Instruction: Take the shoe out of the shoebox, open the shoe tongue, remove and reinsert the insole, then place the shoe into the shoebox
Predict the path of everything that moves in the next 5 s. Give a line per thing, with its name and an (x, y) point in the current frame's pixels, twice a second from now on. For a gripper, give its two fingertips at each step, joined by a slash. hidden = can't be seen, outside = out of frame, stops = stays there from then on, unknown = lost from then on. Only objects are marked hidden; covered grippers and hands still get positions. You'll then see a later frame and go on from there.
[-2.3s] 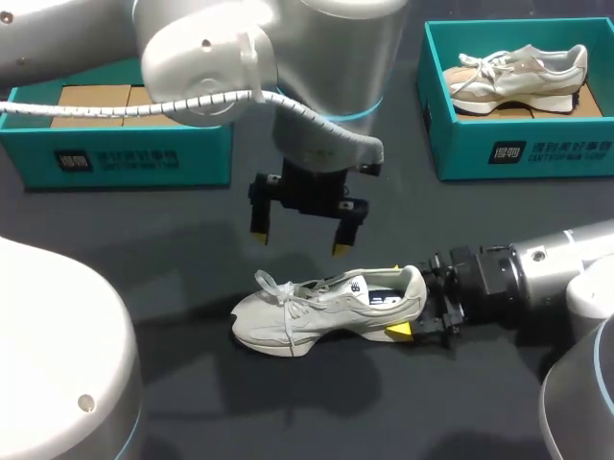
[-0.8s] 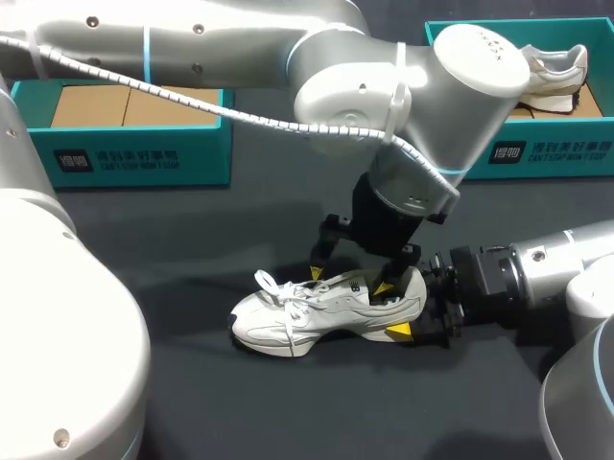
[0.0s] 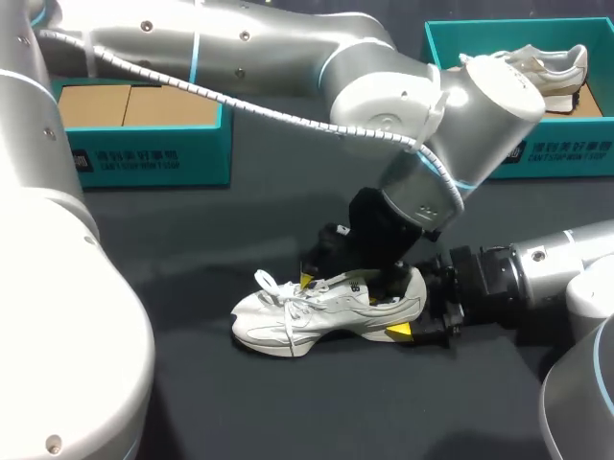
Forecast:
robot's left gripper: (304, 286)/(352, 303) (307, 285)/(347, 298) (308, 286)/(341, 295) (316, 287)/(324, 289) (299, 282)/(301, 282) (270, 287)/(272, 287) (243, 297)/(261, 295) (226, 304)/(255, 303) (224, 303)/(254, 300) (243, 262)/(278, 260) (294, 220)/(302, 221)

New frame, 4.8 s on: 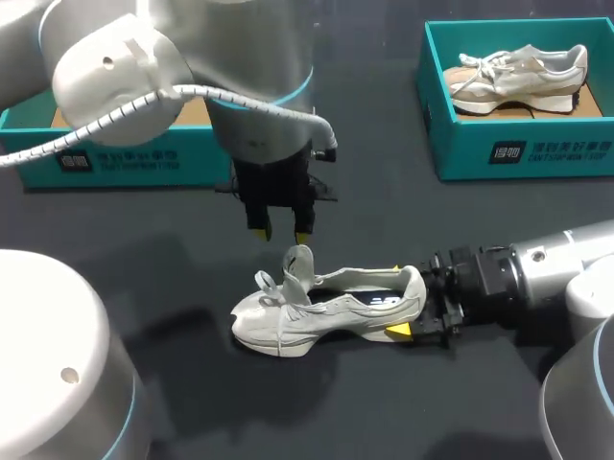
robot's left gripper: (272, 236)/(298, 238) (312, 226)/(312, 226) (322, 236)/(322, 236) (323, 264)/(323, 264) (341, 279)/(341, 279) (357, 286)/(357, 287) (376, 293)/(376, 293) (375, 299)/(375, 299) (360, 302)/(360, 302) (343, 312)/(344, 317) (340, 306)/(342, 331)

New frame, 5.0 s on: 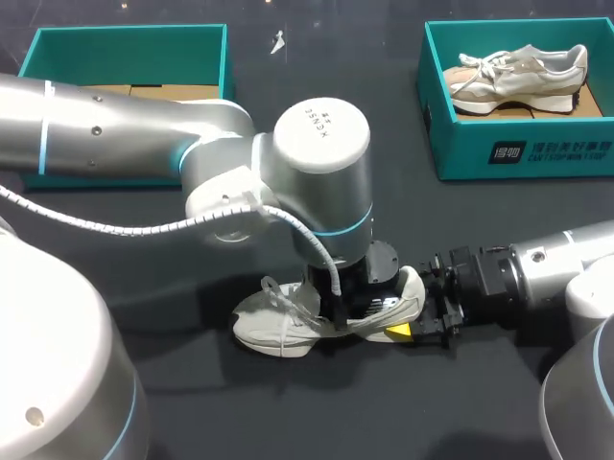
blue insole: (331, 311) (331, 311) (332, 308) (331, 303) (330, 299) (331, 294) (332, 289) (338, 282) (354, 285) stops
robot's left gripper: (340, 306)/(342, 331) (342, 303)/(345, 324) (342, 307)/(344, 322) (346, 309)/(346, 311) (338, 286)/(339, 288) (334, 281)/(334, 283) (335, 278)/(336, 279) (337, 269)/(337, 270) (363, 276)/(363, 278) (368, 264)/(377, 292) (371, 265)/(379, 291)

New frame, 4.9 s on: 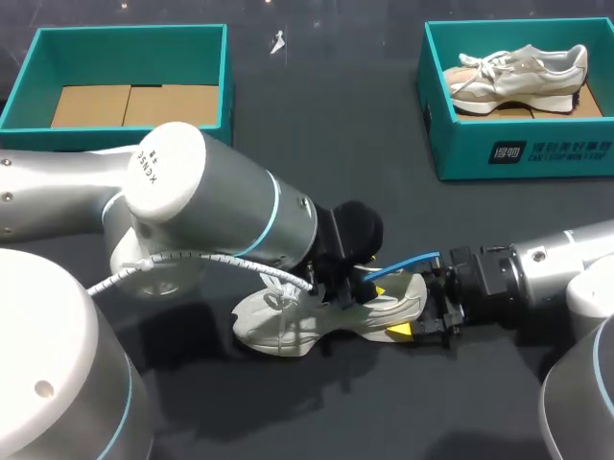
blue insole: (357, 287) (357, 287) (373, 266) (389, 245) (398, 218) (393, 181) (366, 135) (331, 114) (304, 128) (298, 147) (293, 155)
robot's left gripper: (370, 264)/(379, 292) (381, 272)/(386, 288) (394, 273)/(395, 276) (423, 239)/(423, 241) (412, 226)/(413, 229) (439, 152)/(439, 153) (398, 121)/(398, 122) (342, 67)/(342, 68) (324, 96)/(324, 97) (315, 118)/(315, 119) (308, 126)/(308, 127)

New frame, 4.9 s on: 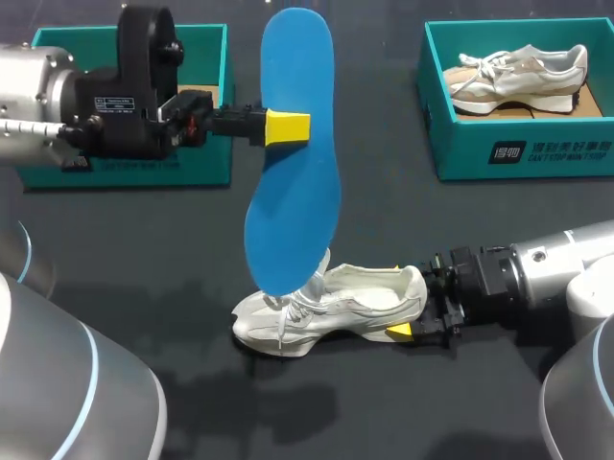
robot's right gripper: (387, 331)/(380, 290) (393, 335)/(385, 289) (414, 329)/(406, 285) (423, 318)/(417, 273) (409, 307)/(408, 263) (397, 304)/(400, 260) (388, 296)/(389, 251) (374, 284)/(370, 239) (358, 289)/(355, 248) (352, 293)/(350, 262) (348, 292)/(346, 276)

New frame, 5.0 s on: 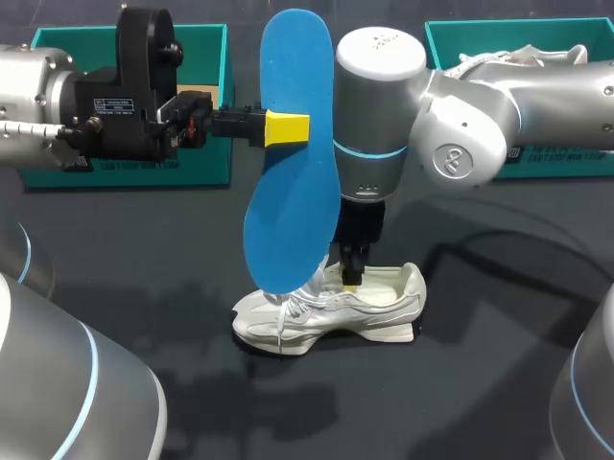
white sneaker: (329, 308) (328, 308) (327, 295) (325, 284) (326, 276) (326, 268) (337, 268) (341, 268) (343, 268) (345, 273) (346, 277)
robot's right gripper: (348, 292)/(346, 276) (347, 290)/(346, 288) (351, 279)/(351, 278) (348, 275)/(349, 274) (349, 274)/(350, 272) (343, 268)/(344, 267) (352, 268)/(354, 267) (353, 266)/(355, 266) (355, 266)/(357, 266) (359, 272)/(361, 272) (358, 279)/(359, 279)

